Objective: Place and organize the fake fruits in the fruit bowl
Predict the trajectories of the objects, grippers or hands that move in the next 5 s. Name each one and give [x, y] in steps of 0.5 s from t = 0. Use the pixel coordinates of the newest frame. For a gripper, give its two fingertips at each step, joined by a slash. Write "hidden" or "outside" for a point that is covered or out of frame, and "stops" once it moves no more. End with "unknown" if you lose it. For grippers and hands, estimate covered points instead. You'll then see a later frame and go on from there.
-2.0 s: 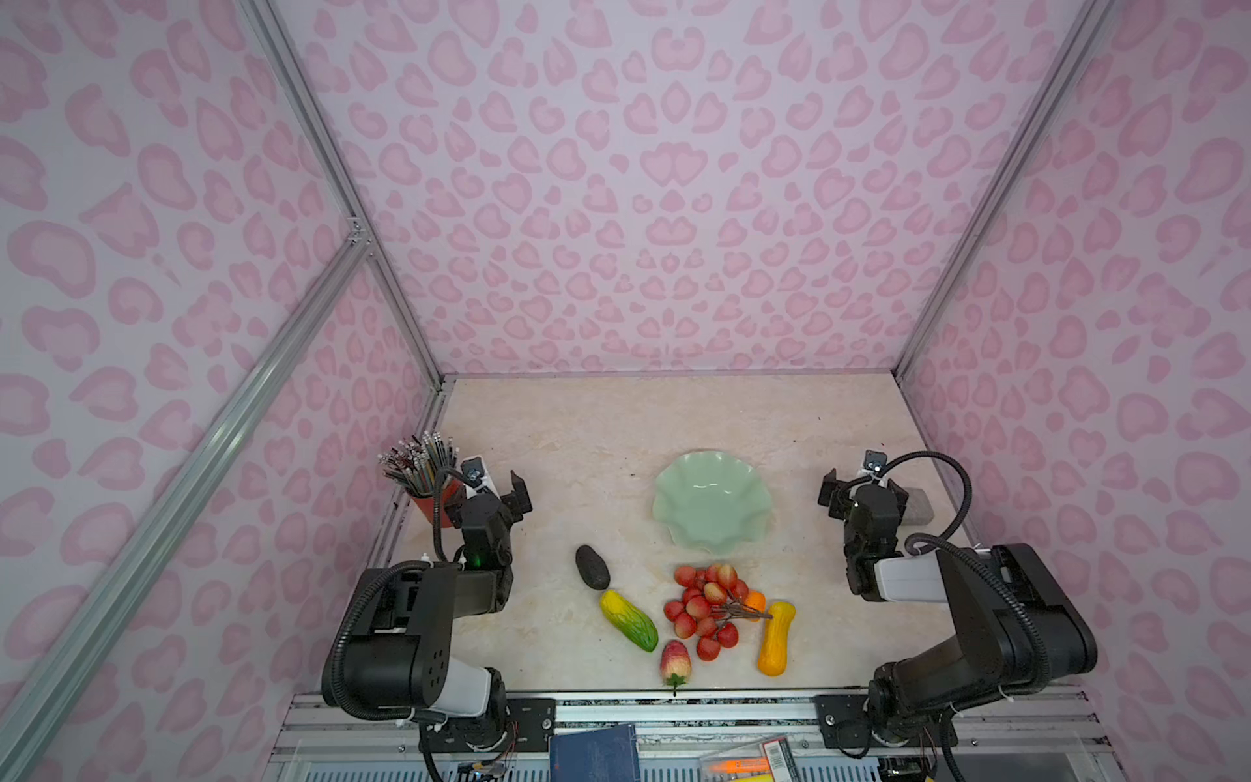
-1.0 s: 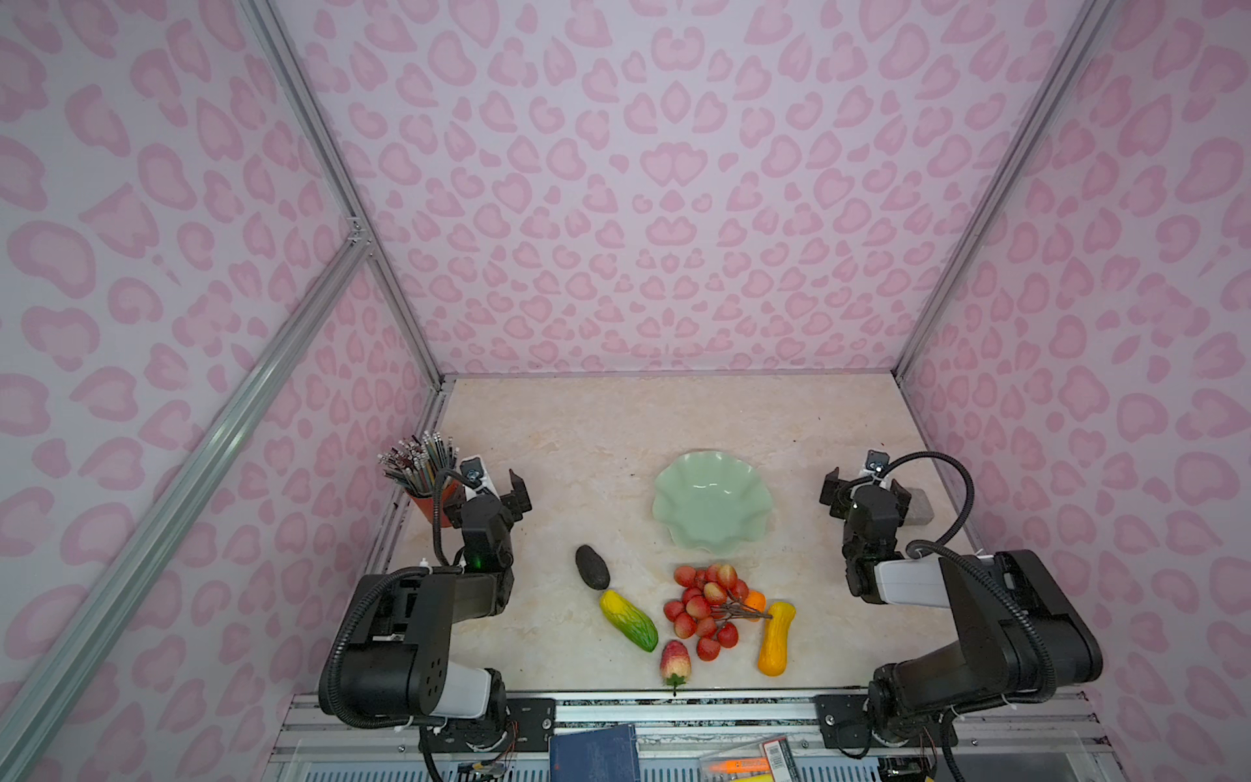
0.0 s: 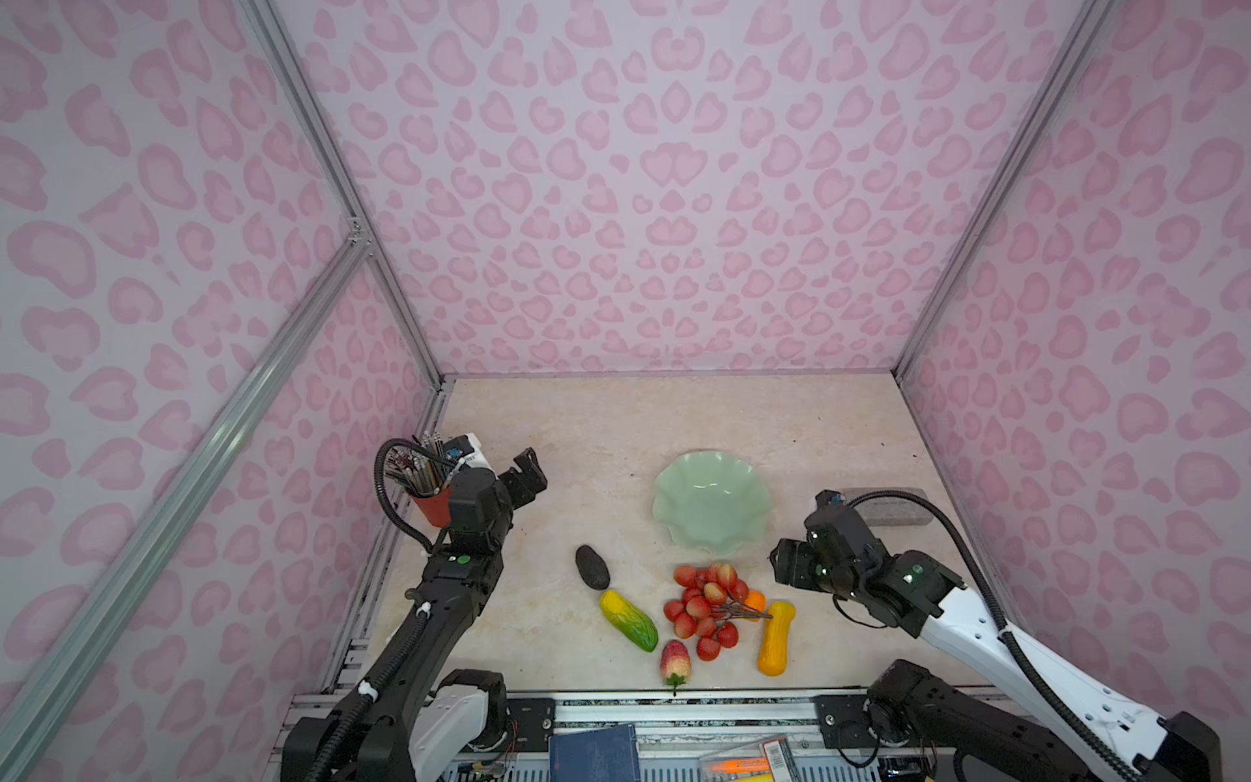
yellow-orange squash: [774, 639] [774, 639] [786, 633] [809, 579] [741, 497] [715, 502] stops
dark avocado: [592, 567] [592, 567] [592, 567] [592, 567] [592, 567] [592, 567] [593, 567] [599, 562] [620, 534] [673, 497] [694, 495]
robot's left gripper: [490, 472]/[531, 451] [490, 478]/[531, 456] [484, 488]/[526, 463] [481, 498]/[522, 470] [507, 522]/[541, 495] [552, 547]/[584, 522] [568, 570]/[604, 549] [584, 566]/[605, 556] [611, 512]/[628, 507] [687, 463]/[704, 464] [676, 481]/[705, 483]
robot's right gripper: [772, 556]/[815, 564] [761, 625]/[802, 632] [770, 623]/[794, 628] [802, 564]/[819, 567] [733, 483]/[750, 482] [702, 491]/[719, 490] [700, 462]/[742, 462] [720, 466]/[764, 468] [738, 463]/[782, 469] [775, 465]/[822, 475] [784, 468]/[832, 478]

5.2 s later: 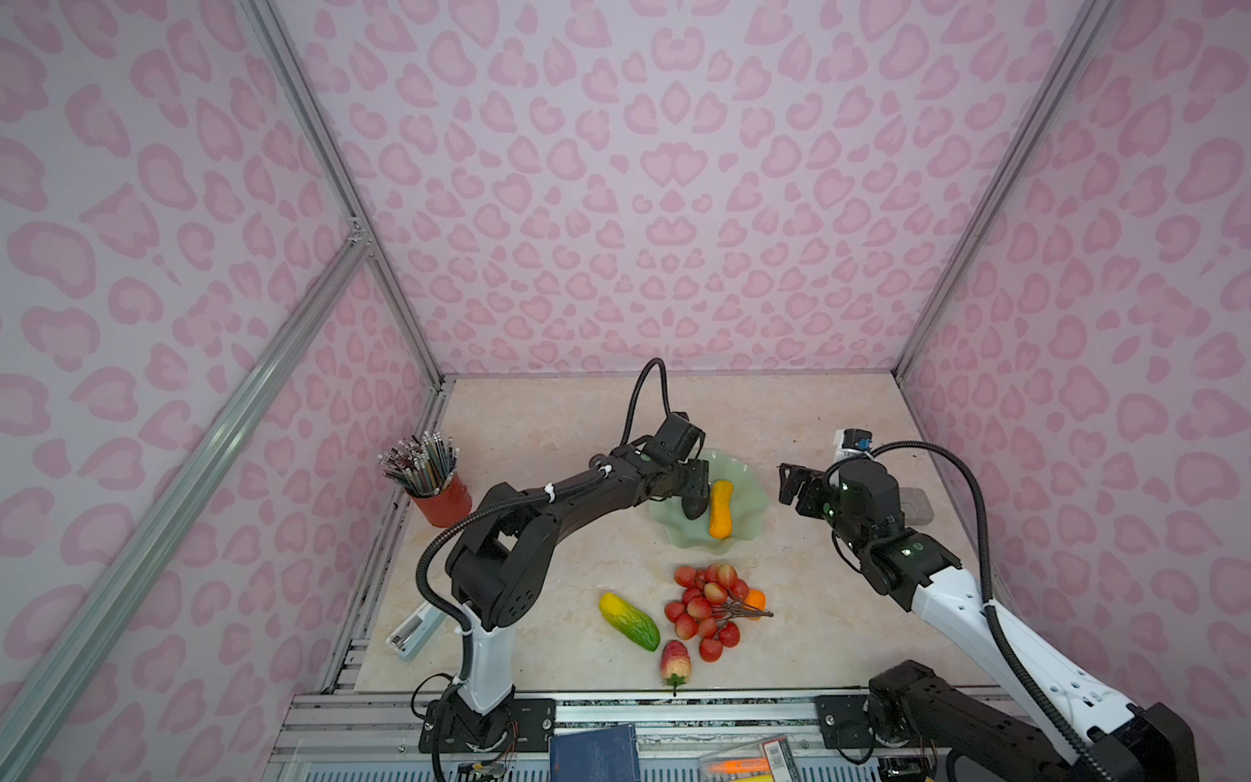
yellow-green cucumber: [628, 620] [628, 620] [629, 620] [635, 621] [645, 596] [658, 543] [672, 495] stops
robot's left gripper: [675, 476]/[707, 479] [608, 498]/[646, 495] [586, 599]/[629, 588] [611, 611]/[654, 602] [638, 585]/[658, 582] [655, 477]/[675, 479] [667, 480]/[687, 483] [657, 436]/[697, 439] [533, 470]/[584, 455] [493, 502]/[543, 478] [468, 519]/[517, 491]
robot's right gripper: [782, 467]/[830, 477] [771, 471]/[819, 480] [760, 468]/[808, 475] [761, 472]/[808, 478] [764, 475]/[812, 482] [772, 474]/[821, 481] [782, 488]/[831, 496] [771, 503]/[817, 505] [690, 607]/[726, 579] [669, 671]/[694, 647] [661, 662]/[676, 651]

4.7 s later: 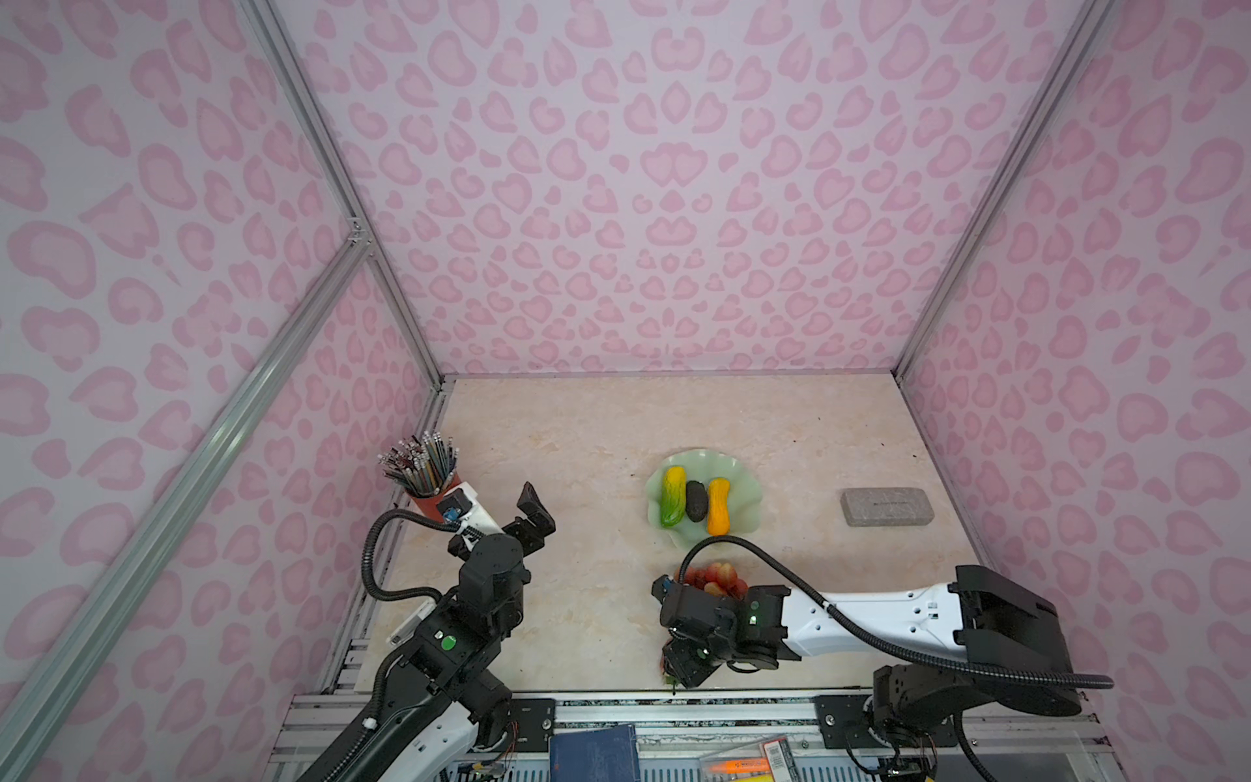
large red-yellow strawberry: [674, 665] [666, 645] [669, 580] [699, 529] stops
small orange: hidden hidden hidden [753, 602] [753, 602] [753, 602] [752, 602] [747, 606] [752, 608] [761, 544] [747, 504]
robot's left gripper: [480, 511]/[529, 484] [463, 525]/[512, 496] [464, 526]/[513, 496] [486, 515]/[538, 494] [526, 492]/[579, 489] [631, 487]/[668, 512] [645, 490]/[681, 517] [633, 489]/[671, 513] [627, 487]/[666, 511] stops
robot's right gripper: [667, 668]/[688, 650] [661, 660]/[671, 651] [669, 559]/[681, 551] [713, 498]/[725, 495] [693, 509]/[723, 503] [753, 492]/[792, 495] [764, 576]/[796, 583] [742, 592]/[767, 596] [737, 597]/[756, 599] [773, 527]/[789, 529] [741, 495]/[757, 494]

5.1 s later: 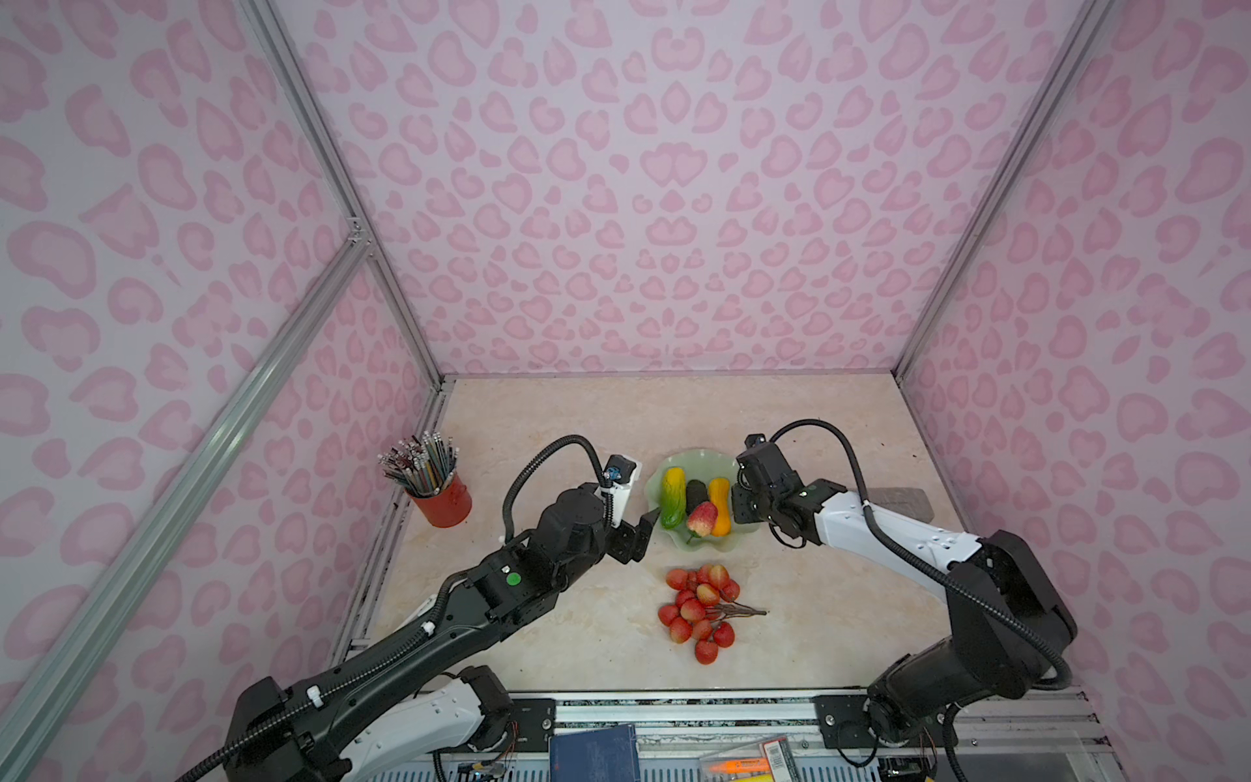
bunch of red lychees: [702, 610] [702, 610] [702, 610] [702, 610] [702, 610] [700, 616] [676, 567] [692, 512] [706, 493] stops
robot's left gripper: [620, 486]/[660, 510] [671, 501]/[704, 534] [747, 573]/[762, 614] [752, 599]/[760, 629] [752, 605]/[755, 616] [736, 594]/[738, 599] [698, 528]/[701, 533] [724, 457]/[727, 461] [724, 451]/[739, 474] [688, 380]/[737, 420] [462, 494]/[520, 483]
robot's right gripper: [737, 498]/[755, 496] [746, 464]/[786, 467] [811, 482]/[856, 500] [815, 486]/[858, 505] [816, 488]/[858, 508] [816, 489]/[858, 509] [813, 487]/[856, 508] [815, 483]/[857, 504] [817, 482]/[861, 502] [817, 473]/[861, 492] [822, 488]/[874, 499]

